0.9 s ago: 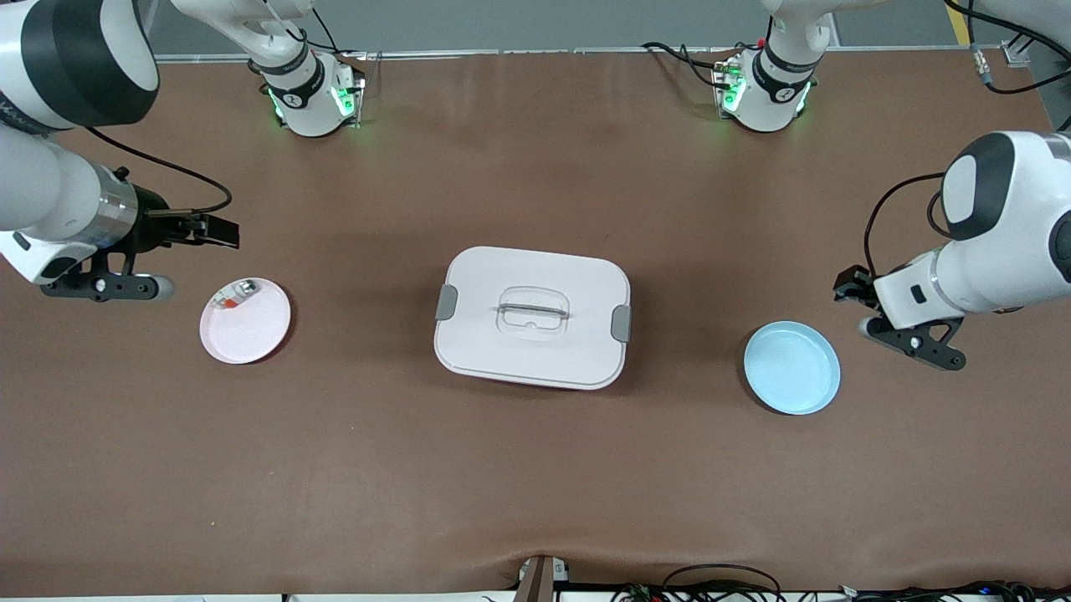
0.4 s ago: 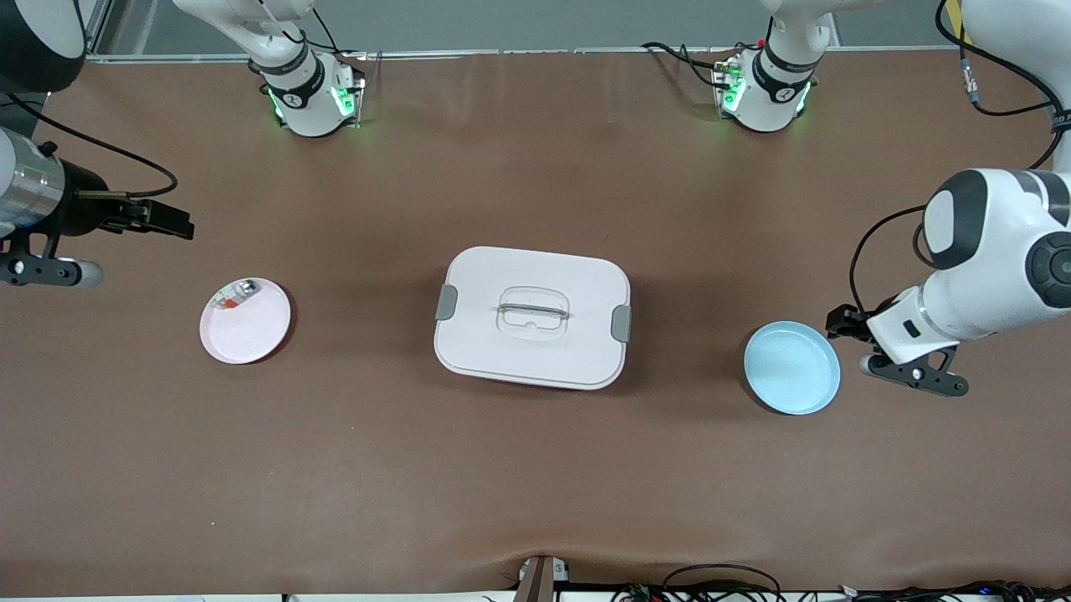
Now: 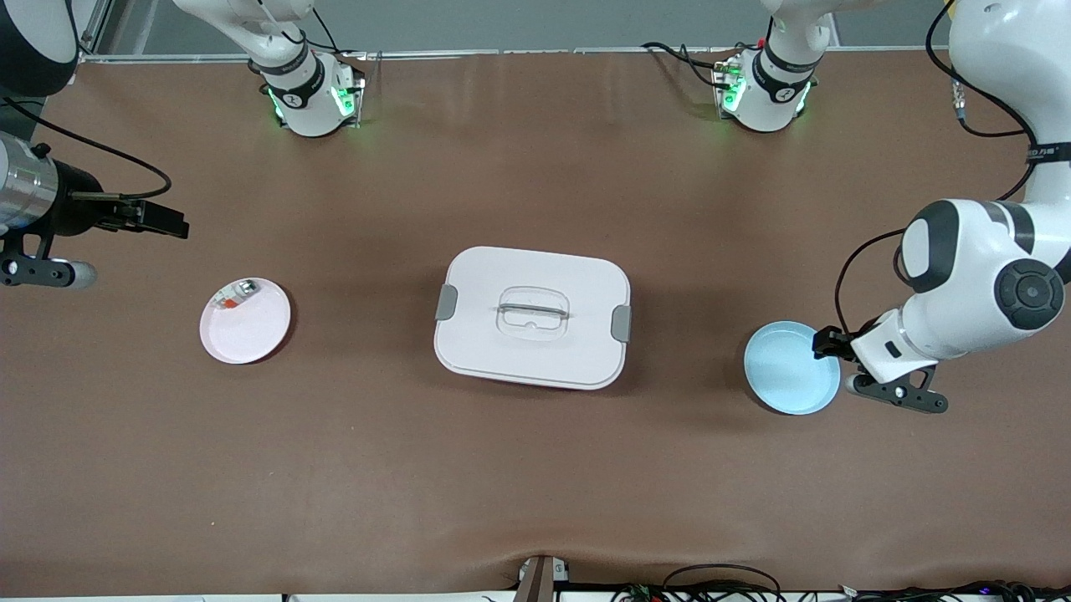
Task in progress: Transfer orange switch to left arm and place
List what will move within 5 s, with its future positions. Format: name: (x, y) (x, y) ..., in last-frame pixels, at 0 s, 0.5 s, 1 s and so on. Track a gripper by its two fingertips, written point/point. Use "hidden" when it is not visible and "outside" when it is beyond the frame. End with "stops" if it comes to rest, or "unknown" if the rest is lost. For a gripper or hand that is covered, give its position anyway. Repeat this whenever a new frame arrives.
orange and black switch: (825, 344) (810, 353) (798, 359) (788, 362) (781, 364) (781, 365) (785, 366) (791, 369) stops
robot's left gripper: (818, 355)/(857, 365) (801, 366)/(838, 376) (792, 370)/(829, 378) (780, 376)/(815, 385) (773, 374)/(806, 383) (773, 375)/(806, 384) (770, 374)/(814, 386) (781, 373)/(827, 384) (814, 362)/(866, 372) (846, 349)/(902, 357) (877, 346)/(935, 349)
robot's right gripper: (121, 224)/(185, 231) (124, 224)/(188, 230) (122, 228)/(187, 235) (95, 213)/(161, 222) (89, 217)/(153, 224) (74, 227)/(136, 236) (76, 221)/(139, 230) (76, 226)/(142, 234) stops

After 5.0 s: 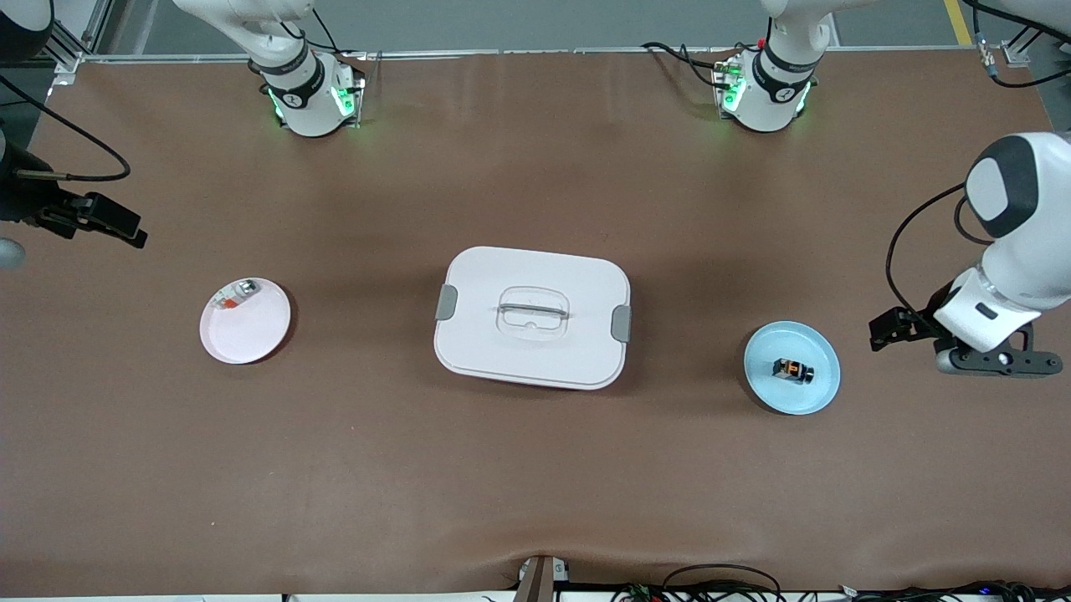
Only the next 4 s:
robot's left gripper: (876, 346)/(934, 349) (914, 334)/(977, 335) (909, 307)/(974, 308) (920, 270)/(986, 272) (929, 250)/(998, 252) (918, 247)/(988, 251) (929, 224)/(1001, 229) (923, 222)/(994, 224) (918, 227)/(987, 229)
robot's right gripper: (77, 233)/(142, 242) (83, 222)/(147, 231) (90, 213)/(153, 222) (90, 215)/(152, 223) (84, 209)/(147, 217) (85, 206)/(148, 214) (89, 191)/(152, 199) stops

